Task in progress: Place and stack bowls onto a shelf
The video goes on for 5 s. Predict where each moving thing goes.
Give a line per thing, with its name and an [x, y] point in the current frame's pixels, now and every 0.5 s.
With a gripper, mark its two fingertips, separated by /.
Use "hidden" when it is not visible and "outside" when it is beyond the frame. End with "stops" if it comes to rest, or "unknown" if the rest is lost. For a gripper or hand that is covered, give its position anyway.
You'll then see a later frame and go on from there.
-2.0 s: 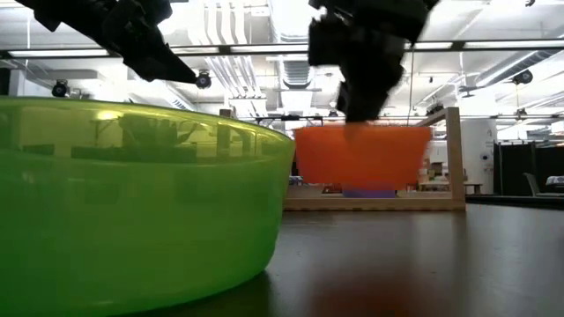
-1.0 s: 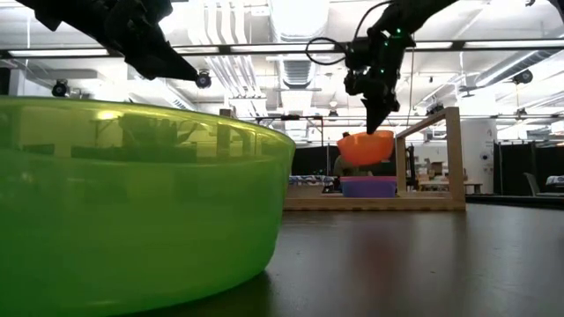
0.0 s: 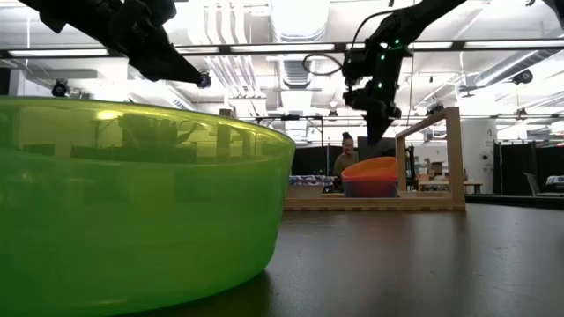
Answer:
left gripper: [202, 82]/[202, 77] [202, 82]/[202, 77] [203, 82]/[203, 77] [195, 89]/[196, 84] [109, 122]/[130, 120] [41, 147]/[91, 148] [70, 166]/[89, 167] [69, 190]/[79, 188] [40, 183]/[51, 181] [89, 153]/[97, 151] [192, 118]/[198, 115]
right gripper: [370, 148]/[375, 145] [371, 164]/[375, 162] [367, 155]/[370, 153] [343, 118]/[346, 116] [348, 89]/[350, 85] [348, 83]/[349, 80] [348, 84]/[350, 81] [348, 85]/[350, 81] [348, 85]/[350, 81] [352, 86]/[353, 83] [360, 89]/[359, 85]

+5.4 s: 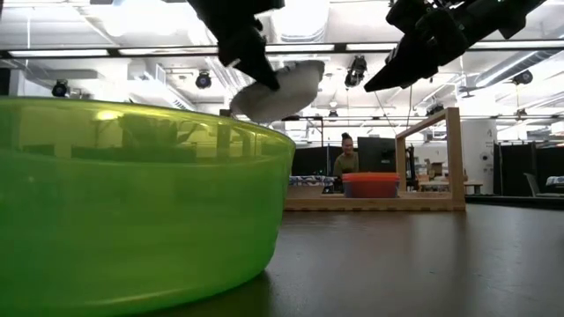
blue-patterned paper bowl: [278, 92] [277, 107] [282, 174] [284, 174] [284, 175] [285, 176] [286, 176] [287, 178] stops
left gripper: [275, 90]/[279, 86] [283, 107]/[285, 103] [289, 114]/[293, 112] [282, 132]/[286, 129] [268, 95]/[273, 91] [253, 53]/[259, 48] [240, 20]/[246, 14] [230, 20]/[236, 13] [220, 20]/[226, 11] [212, 26]/[217, 18] [211, 60]/[215, 54]
right gripper: [366, 91]/[364, 87] [368, 93]/[367, 90] [368, 94]/[366, 91] [367, 93]/[365, 90] [351, 92]/[350, 89] [335, 91]/[333, 88] [318, 94]/[316, 90] [297, 108]/[297, 105] [277, 122]/[279, 120] [274, 125]/[277, 123] [340, 82]/[346, 79]

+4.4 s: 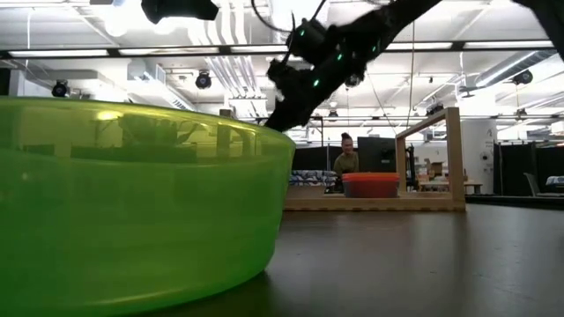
green plastic bowl: [134, 204] [134, 204] [134, 204] [134, 204] [134, 204] [134, 204] [134, 204] [174, 178] [269, 115] [335, 106] [357, 143]
left gripper: [212, 19]/[218, 11] [211, 54]/[216, 47] [208, 71]/[212, 66] [203, 71]/[207, 67] [192, 69]/[196, 65] [172, 61]/[177, 57] [165, 54]/[169, 50] [164, 54]/[169, 49] [167, 51]/[171, 46] stops
right gripper: [261, 134]/[264, 132] [327, 91]/[332, 88] [367, 73]/[361, 71] [323, 75]/[335, 70] [264, 70]/[295, 78] [239, 87]/[256, 120] [208, 164]/[235, 172] [216, 176]/[237, 179] [275, 116]/[286, 116] [336, 99]/[342, 97] [361, 134]/[364, 132]

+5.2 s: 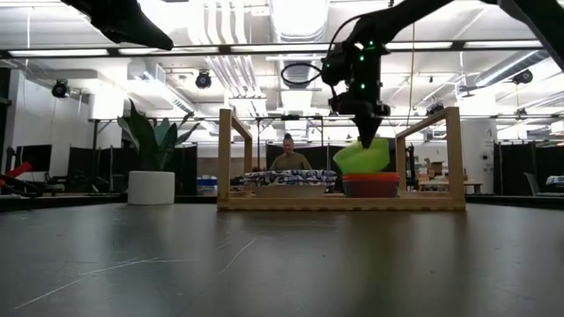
green plastic bowl: [363, 158] [366, 161] [369, 165] [371, 171] [371, 174] [372, 177] stops
right gripper: [365, 148]/[368, 146] [363, 152]/[367, 150] [361, 156]/[366, 154] [364, 155]/[368, 152] [384, 123]/[388, 120] [404, 92]/[409, 89] [442, 72]/[448, 69] [537, 107]/[547, 103] [562, 172]/[562, 166] [553, 202]/[556, 196] [516, 178]/[527, 174]

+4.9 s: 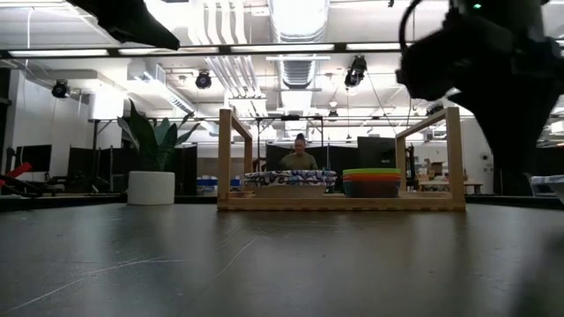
blue-patterned paper bowl: [557, 194] [557, 194] [556, 195] [526, 180] [415, 133] [316, 111] [298, 141] [288, 155] [289, 161] [290, 164] [290, 177]
left gripper: [175, 49]/[180, 44] [173, 54]/[177, 48] [175, 51]/[179, 45] [175, 49]/[180, 43] [171, 41]/[175, 34] [165, 27]/[168, 21] [163, 20]/[166, 14] [165, 18]/[168, 12] [167, 13]/[170, 7] stops
right gripper: [511, 182]/[522, 179] [538, 162]/[548, 157] [556, 196]/[559, 191] [516, 176]/[520, 172] [399, 117]/[405, 113] [307, 97]/[311, 94] [293, 126]/[296, 123] [284, 133]/[288, 130] [277, 139]/[281, 136] [275, 133]/[277, 130] [285, 163]/[289, 159]

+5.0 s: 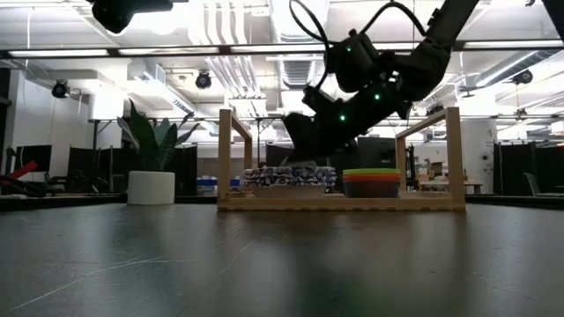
left gripper: [169, 11]/[173, 5] [169, 42]/[173, 37] [167, 58]/[171, 53] [168, 60]/[172, 55] [161, 78]/[165, 74] [152, 85]/[155, 81] [151, 82]/[154, 77] [155, 97]/[158, 92] [159, 112]/[162, 107] [160, 115]/[163, 110] [160, 118]/[163, 113]
right gripper: [285, 163]/[289, 159] [282, 119]/[281, 114] [345, 66]/[343, 62] [391, 63]/[389, 59] [417, 61]/[415, 56] [427, 56]/[426, 52] [443, 53]/[442, 48] [438, 71]/[437, 66] [433, 89]/[432, 85] stops

